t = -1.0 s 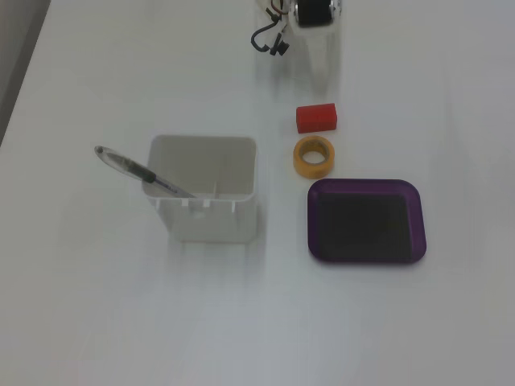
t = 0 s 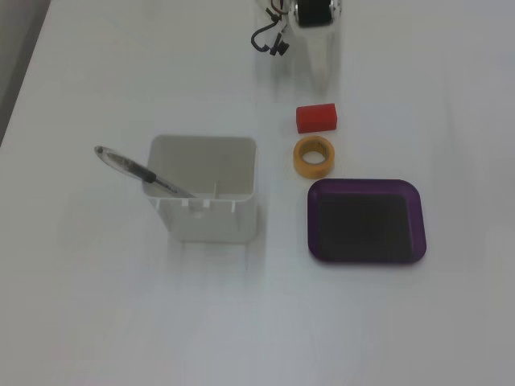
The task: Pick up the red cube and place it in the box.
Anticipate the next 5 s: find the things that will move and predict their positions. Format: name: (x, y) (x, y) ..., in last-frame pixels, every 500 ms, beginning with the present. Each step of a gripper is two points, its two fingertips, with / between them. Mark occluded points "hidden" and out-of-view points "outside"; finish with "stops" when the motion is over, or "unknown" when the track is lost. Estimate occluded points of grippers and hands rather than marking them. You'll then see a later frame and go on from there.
red cube: (316, 118) (316, 118) (316, 118) (316, 118) (316, 118) (316, 118) (316, 118) (316, 118) (316, 118) (329, 107) (361, 81)
gripper: (318, 80)/(318, 80) (318, 80)/(318, 80) (320, 79)/(320, 80) (320, 79)/(320, 80) (311, 83)/(310, 86) (296, 77)/(295, 78) (300, 67)/(298, 81) (326, 75)/(331, 105) (324, 91)/(329, 120) (317, 103)/(319, 120) (321, 90)/(321, 95)

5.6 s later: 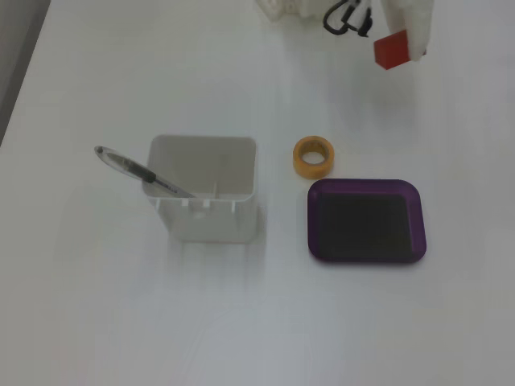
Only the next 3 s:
red cube: (399, 48) (424, 126) (400, 176) (397, 189) (389, 195) stops
gripper: (408, 49)/(412, 52) (458, 115)/(461, 120) (399, 182)/(399, 187) (408, 185)/(408, 191) (400, 190)/(400, 196) (399, 191)/(399, 203) (412, 163)/(413, 192)

